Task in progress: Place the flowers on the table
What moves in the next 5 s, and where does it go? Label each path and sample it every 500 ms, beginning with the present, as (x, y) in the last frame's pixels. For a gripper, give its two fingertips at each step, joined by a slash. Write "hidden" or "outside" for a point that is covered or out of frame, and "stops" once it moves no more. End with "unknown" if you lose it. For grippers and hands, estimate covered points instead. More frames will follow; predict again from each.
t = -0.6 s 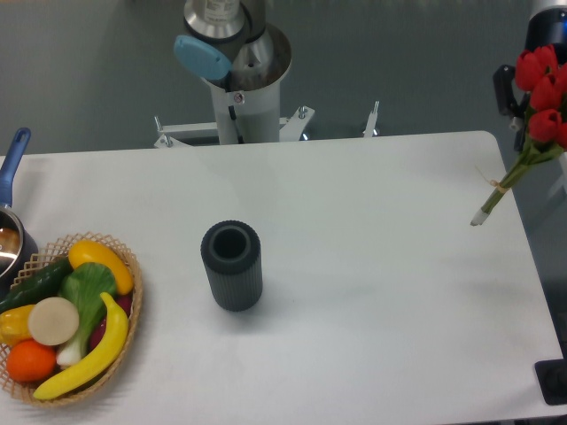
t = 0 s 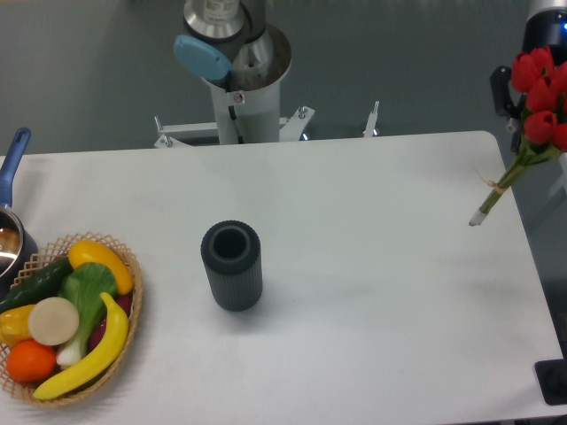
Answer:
red tulip bouquet: (534, 128) (528, 141) (523, 154) (486, 198) (446, 238) (411, 278) (393, 297) (379, 306) (367, 307) stops
gripper: (551, 155)/(515, 148) (552, 156)/(516, 151) (526, 175)/(492, 171) (483, 212)/(452, 207) (457, 236)/(429, 229) (429, 266)/(403, 257) (408, 286)/(384, 276) (399, 301)/(374, 288) (422, 289)/(372, 267) (501, 231)/(438, 220) (512, 184)/(453, 168)

